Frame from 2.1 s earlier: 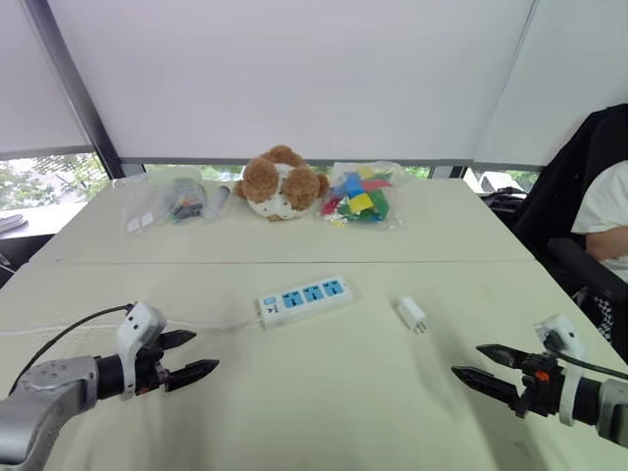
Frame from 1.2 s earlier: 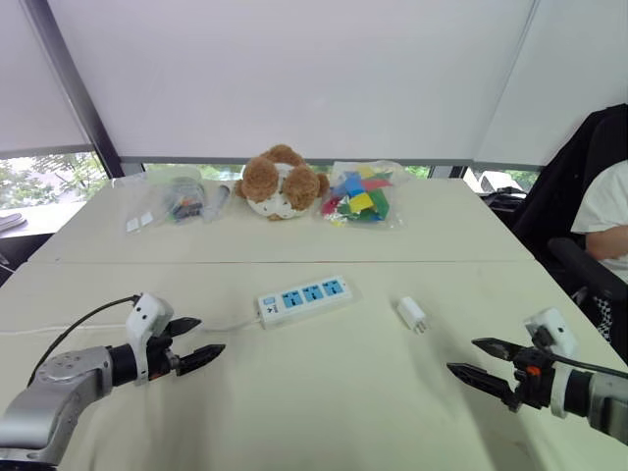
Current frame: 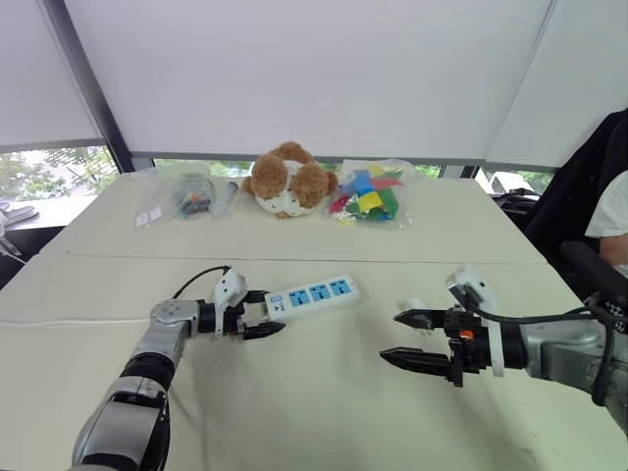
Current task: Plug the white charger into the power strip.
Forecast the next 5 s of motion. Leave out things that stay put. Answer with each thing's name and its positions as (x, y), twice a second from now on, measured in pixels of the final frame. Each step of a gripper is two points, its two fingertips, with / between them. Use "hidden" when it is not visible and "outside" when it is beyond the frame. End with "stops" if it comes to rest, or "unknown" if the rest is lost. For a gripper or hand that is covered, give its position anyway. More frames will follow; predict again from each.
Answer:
white power strip with blue sockets: (312, 299) (318, 306) (322, 322) (324, 319) (327, 321) (333, 325) (337, 327) stops
white charger: (420, 316) (421, 316) (421, 316) (423, 317) (443, 317) (466, 335) (474, 348) (474, 349) (475, 351) (476, 350) (458, 331)
left gripper: (272, 293)/(286, 325) (276, 299)/(290, 330) (279, 313)/(292, 348) (280, 314)/(295, 347) (284, 313)/(297, 348) (290, 313)/(300, 349) (294, 313)/(302, 349) stops
right gripper: (392, 318)/(379, 353) (419, 298)/(401, 322) (425, 295)/(418, 303) (416, 305)/(407, 313) (435, 309)/(425, 318) (458, 324)/(450, 340) (459, 335)/(455, 365) (453, 335)/(451, 370) (453, 335)/(451, 367) (465, 335)/(464, 366) (450, 322)/(446, 344)

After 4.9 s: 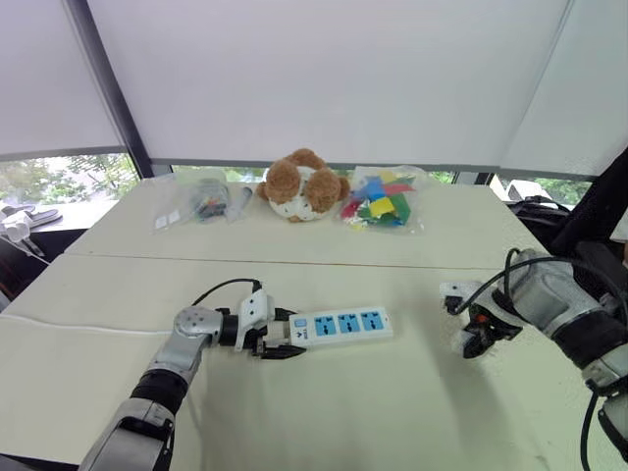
white power strip with blue sockets: (341, 328) (340, 332) (340, 338) (338, 341) (337, 341) (329, 342) (324, 346) (331, 346) (335, 346) (341, 347) (342, 348)
white charger: (473, 344) (427, 321) (388, 309) (376, 315) (371, 322) (362, 326) (357, 329) (366, 329) (371, 327) (379, 329) (379, 332)
left gripper: (298, 314)/(307, 349) (298, 315)/(303, 350) (299, 316)/(300, 352) (298, 317)/(298, 354) (296, 318)/(296, 354) (289, 321)/(289, 357) (283, 324)/(284, 360) (290, 325)/(290, 361) (294, 324)/(294, 360) (300, 323)/(300, 360) (302, 323)/(302, 360)
right gripper: (467, 335)/(463, 357) (420, 312)/(414, 331) (382, 300)/(374, 314) (370, 305)/(362, 318) (365, 310)/(357, 326) (357, 314)/(349, 330) (352, 317)/(344, 333) (361, 313)/(349, 348) (362, 300)/(354, 336) (361, 314)/(358, 328) (360, 318)/(359, 334)

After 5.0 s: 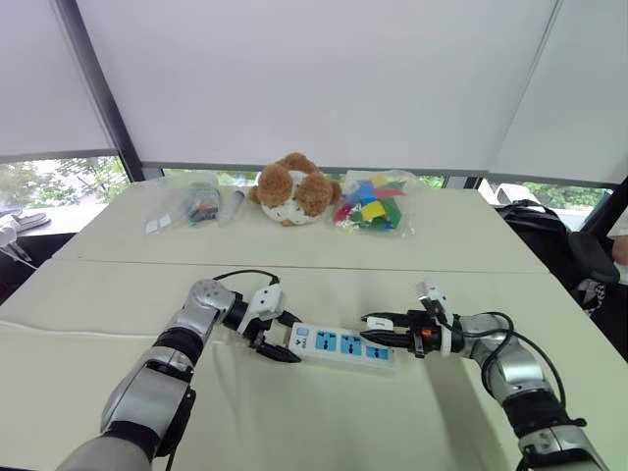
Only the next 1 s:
right gripper: (360, 318)/(359, 334) (359, 319)/(358, 336) (362, 309)/(358, 348)

